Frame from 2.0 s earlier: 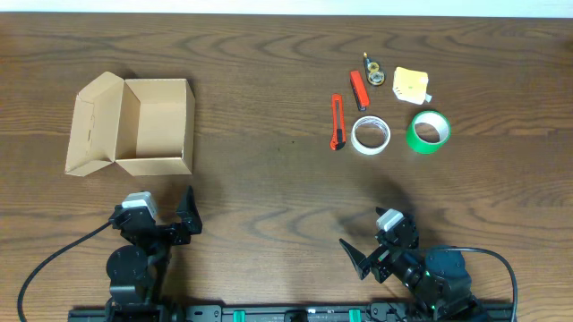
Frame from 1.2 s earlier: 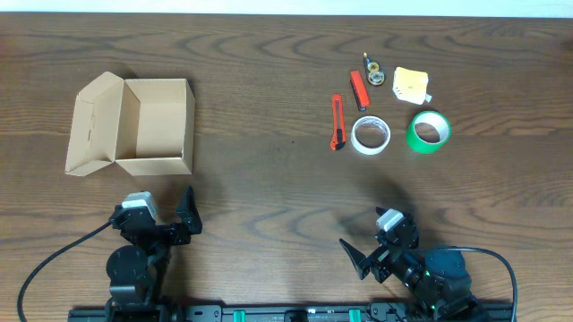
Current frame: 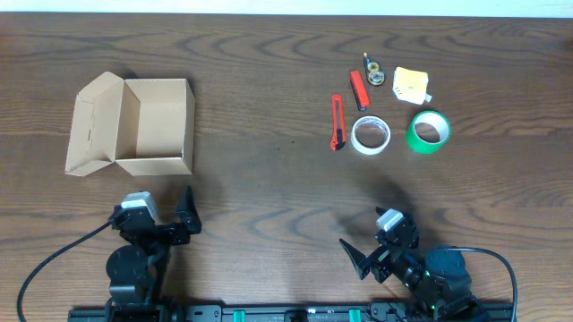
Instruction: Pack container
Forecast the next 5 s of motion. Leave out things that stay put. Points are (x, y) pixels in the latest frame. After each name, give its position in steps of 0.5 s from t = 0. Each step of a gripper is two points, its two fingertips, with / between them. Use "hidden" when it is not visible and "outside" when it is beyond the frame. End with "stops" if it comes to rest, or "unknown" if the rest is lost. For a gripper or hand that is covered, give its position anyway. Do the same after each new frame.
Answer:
open cardboard box: (133, 125) (133, 125) (133, 125) (133, 125) (133, 125) (191, 115) (248, 104) (275, 110) (279, 122) stops
robot's left gripper: (144, 193)/(187, 188) (152, 186)/(195, 185) (137, 114)/(184, 110) (154, 95)/(196, 91) (173, 117)/(203, 114) (196, 115)/(196, 115) (278, 121)/(278, 122) (296, 156)/(296, 157) (292, 164)/(292, 165) (289, 122)/(306, 162) (228, 133)/(270, 146)

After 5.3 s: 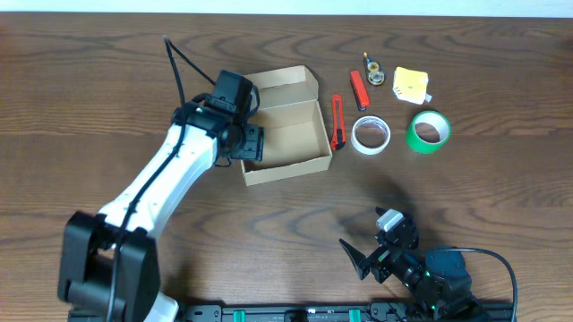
robot's left gripper: (232, 145)/(256, 147) (229, 141)/(233, 141) (228, 139)/(229, 139) (214, 139)/(243, 138) (194, 136)/(232, 143) (166, 179)/(217, 204) stops
robot's right gripper: (342, 241)/(376, 211) (342, 241)/(376, 211) (342, 241)/(376, 211) (342, 241)/(376, 211) (342, 241)/(376, 211) (342, 241)/(376, 211) (336, 239)/(368, 208) (350, 206)/(380, 194) (393, 124)/(436, 127) (430, 117)/(472, 126) (443, 131)/(455, 134)

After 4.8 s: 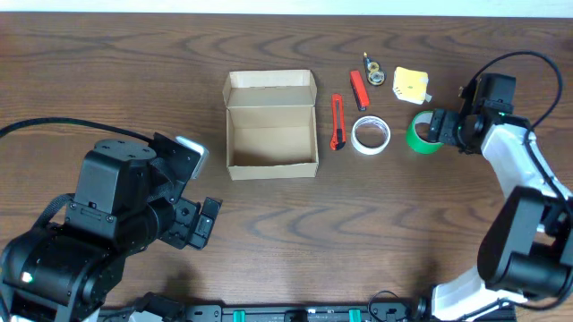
green tape roll: (428, 131) (433, 122) (380, 46) (278, 106) (259, 127) (260, 138) (263, 141) stops
robot's right gripper: (434, 128)/(469, 137) (458, 115)/(458, 115) (389, 39)/(389, 39) (294, 98)/(294, 98) (273, 116)/(273, 116) (261, 119)/(275, 114) (258, 123)/(277, 116) (342, 88)/(366, 84) (350, 126)/(370, 123) (355, 139)/(371, 136) (363, 142)/(363, 142)

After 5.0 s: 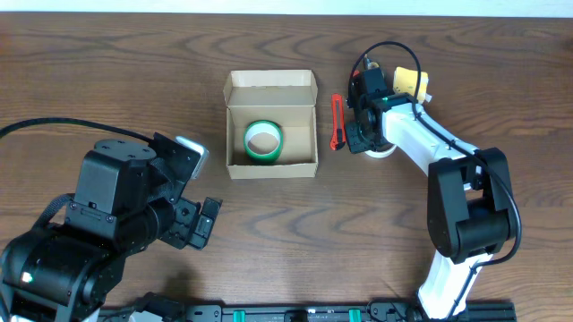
white tape roll: (379, 139) (373, 94) hidden (263, 127) (263, 134) stops
robot's right gripper: (363, 142)/(363, 142) (349, 87)/(349, 87) (251, 112)/(251, 112) (245, 134)/(245, 134) (244, 141)/(246, 139) (236, 142)/(251, 133) (307, 55)/(329, 47) (345, 78)/(365, 73) (358, 91)/(376, 88) (354, 99)/(369, 96) (358, 98)/(363, 97)

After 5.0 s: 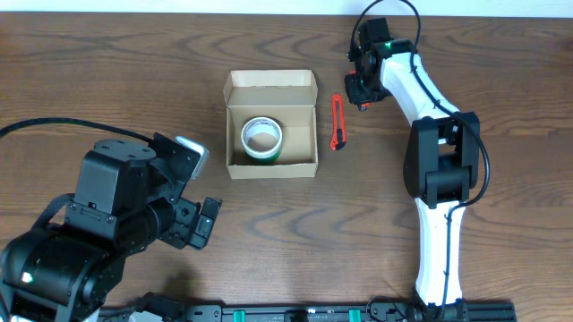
small red stapler: (359, 90) (337, 94) (314, 99) (295, 123) (295, 133) (299, 137) (302, 137) (305, 139) (300, 146) stops
robot's right gripper: (358, 98)/(363, 97) (356, 72)/(362, 71) (305, 89)/(311, 88) (289, 127)/(295, 126) (292, 140)/(298, 138) (300, 139)/(307, 138) (299, 136)/(306, 136) (301, 139)/(308, 139) (300, 131)/(318, 132) (362, 76)/(390, 80) (384, 67)/(418, 71)

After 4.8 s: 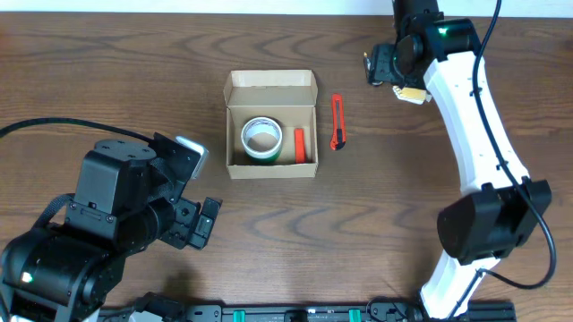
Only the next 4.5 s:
yellow spiral notepad: (411, 85) (411, 85) (411, 85) (411, 85) (411, 85) (403, 86) (359, 82) (314, 78) (282, 91) (273, 103)
robot's right gripper: (377, 70)/(409, 75) (406, 61)/(439, 69) (402, 68)/(435, 76) (397, 75)/(430, 84) (395, 79)/(428, 88) (399, 78)/(426, 85) (395, 34)/(424, 41) (308, 53)/(336, 48) (260, 84)/(288, 71) (261, 91)/(287, 75)

